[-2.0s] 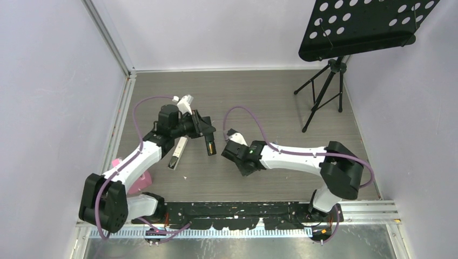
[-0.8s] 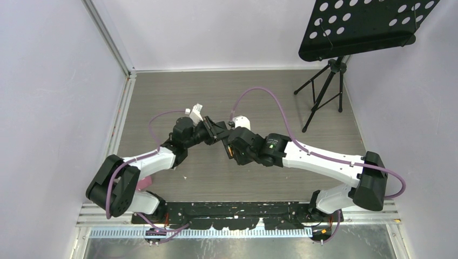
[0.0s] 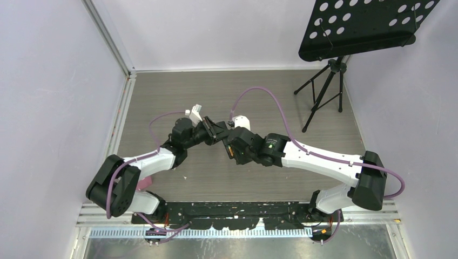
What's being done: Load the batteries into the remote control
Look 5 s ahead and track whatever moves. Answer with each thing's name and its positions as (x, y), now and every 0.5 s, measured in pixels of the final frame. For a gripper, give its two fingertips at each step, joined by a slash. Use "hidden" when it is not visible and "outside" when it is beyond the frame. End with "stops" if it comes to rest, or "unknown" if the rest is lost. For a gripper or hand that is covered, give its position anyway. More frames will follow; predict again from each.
black remote control: (226, 140) (228, 139) (229, 133) (227, 125) (226, 122) (226, 121) (227, 121) (227, 122) (227, 122) (226, 121) (220, 120)
robot's left gripper: (231, 133)/(232, 132) (231, 132)/(232, 131) (232, 126)/(232, 124) (229, 115)/(228, 113) (228, 108)/(228, 106) (229, 108)/(228, 106) (229, 109)/(229, 107) (230, 110)/(229, 108) (231, 110)/(230, 108) (228, 110)/(228, 109) (223, 111)/(223, 110)
robot's right gripper: (236, 156)/(239, 155) (233, 154)/(241, 151) (239, 137)/(254, 137) (236, 123)/(247, 129) (234, 122)/(241, 128) (235, 119)/(240, 124) (234, 119)/(237, 123) (233, 119)/(236, 123) (234, 120)/(235, 122) (231, 120)/(237, 127) (231, 127)/(236, 131)

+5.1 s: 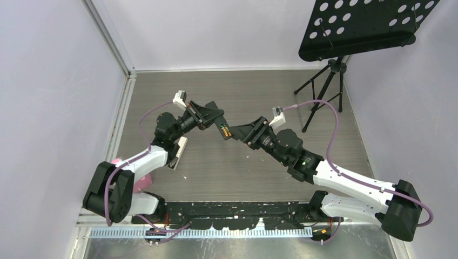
black remote control: (219, 120) (219, 123) (208, 130) (199, 142) (198, 147) (199, 149) (200, 150) (201, 148) (210, 147) (223, 147) (231, 145)
robot's left gripper: (223, 112)/(223, 111) (223, 114)/(223, 113) (214, 119)/(215, 117) (198, 137)/(199, 135) (200, 141)/(202, 140) (202, 143)/(204, 142) (203, 144)/(204, 143) (204, 143)/(205, 142) (211, 139)/(213, 139) (229, 142)/(230, 141) (233, 137)/(234, 136)
robot's right gripper: (230, 128)/(235, 131) (228, 132)/(231, 133) (225, 132)/(239, 135) (235, 135)/(251, 130) (233, 141)/(245, 131) (236, 140)/(242, 134) (235, 140)/(241, 133) (234, 138)/(239, 133) (246, 149)/(253, 145) (247, 152)/(255, 149) (238, 156)/(245, 155)

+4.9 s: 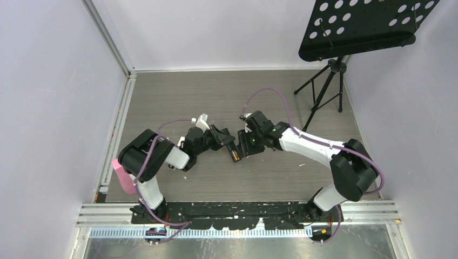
black remote control: (230, 145) (231, 145) (232, 146) (232, 147) (232, 147) (232, 146) (232, 143) (233, 139) (233, 135) (233, 128) (232, 122)
robot's left gripper: (233, 138)/(234, 137) (234, 138)/(235, 137) (234, 138)/(235, 137) (234, 140)/(235, 139) (236, 140)/(237, 139) (235, 140)/(236, 139) (236, 139)/(237, 138) (236, 137)/(237, 136) (236, 129)/(236, 127) (236, 119)/(236, 117) (235, 114)/(235, 113)
robot's right gripper: (240, 155)/(247, 153) (236, 158)/(243, 156) (237, 160)/(244, 158) (236, 162)/(243, 160) (236, 162)/(243, 160) (235, 161)/(242, 159) (233, 160)/(241, 158) (227, 157)/(243, 153) (242, 136)/(257, 141) (240, 131)/(248, 136) (238, 128)/(242, 131)

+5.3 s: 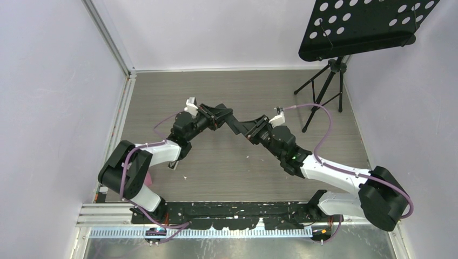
black remote control: (230, 119) (229, 122) (227, 124) (225, 126) (235, 122) (253, 118) (269, 119) stops
white remote control: (178, 153) (178, 153) (178, 153) (178, 153) (178, 153) (178, 153) (178, 153) (179, 153) (182, 152) (185, 151) (198, 149)
robot's left gripper: (233, 112)/(233, 110) (229, 107)/(229, 105) (232, 112)/(232, 111) (234, 120)/(234, 120) (228, 122)/(234, 120) (187, 132)/(205, 125) (172, 143)/(192, 137) (167, 148)/(188, 142) (165, 150)/(184, 143) (176, 154)/(188, 150) (191, 151)/(196, 150)
robot's right gripper: (235, 124)/(237, 126) (231, 120)/(233, 122) (229, 127)/(236, 129) (224, 138)/(228, 137) (225, 132)/(225, 132) (255, 123)/(256, 123) (274, 122)/(276, 122) (270, 124)/(275, 123) (260, 127)/(273, 125) (256, 127)/(270, 126) (251, 130)/(263, 131)

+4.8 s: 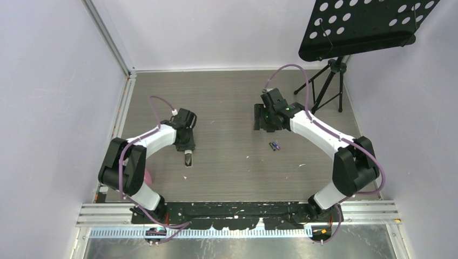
white remote control: (188, 150) (212, 146) (228, 132) (231, 127) (236, 134) (239, 133) (240, 135) (239, 134) (226, 126) (221, 118) (223, 123)
white battery cover: hidden hidden hidden hidden (236, 133) (239, 132) (240, 134) (240, 132) (226, 126) (223, 116) (225, 122)
robot's left gripper: (186, 150)/(191, 149) (211, 147)/(215, 146) (231, 131)/(233, 128) (233, 127)/(235, 123) (217, 116)/(226, 121) (229, 131)/(232, 150) (237, 134)/(238, 149) (237, 133)/(238, 140) (223, 123)/(226, 129) (217, 113)/(217, 119) (216, 120)/(216, 127)
robot's right gripper: (255, 128)/(268, 128) (242, 128)/(253, 134) (232, 112)/(237, 123) (228, 113)/(229, 118) (238, 124)/(240, 131) (242, 126)/(244, 133) (241, 129)/(244, 136) (241, 127)/(245, 139) (249, 122)/(255, 135) (240, 119)/(242, 128) (235, 120)/(235, 124)

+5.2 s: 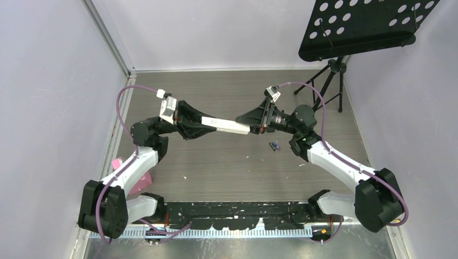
white remote control: (224, 125) (224, 126) (224, 128) (221, 123) (215, 113) (216, 120) (216, 125) (214, 130) (210, 135) (209, 139) (212, 135)
white battery cover: (225, 124) (225, 124) (226, 126) (223, 122) (216, 111) (218, 118) (218, 124) (220, 124) (225, 123) (236, 138) (236, 150)
robot's left gripper: (216, 119)/(216, 126) (215, 120)/(215, 127) (214, 122)/(214, 128) (214, 123)/(214, 129) (205, 109)/(207, 114) (207, 116)/(208, 123) (208, 120)/(209, 127) (206, 123)/(208, 130) (203, 132)/(205, 137) (201, 137)/(204, 142) (204, 129)/(206, 134)
robot's right gripper: (236, 119)/(235, 124) (236, 121)/(235, 123) (237, 122)/(236, 124) (238, 123)/(238, 125) (245, 123)/(245, 125) (246, 116)/(248, 120) (237, 123)/(239, 124) (239, 123)/(239, 123) (244, 119)/(244, 119) (249, 138)/(249, 138) (246, 141)/(258, 143)

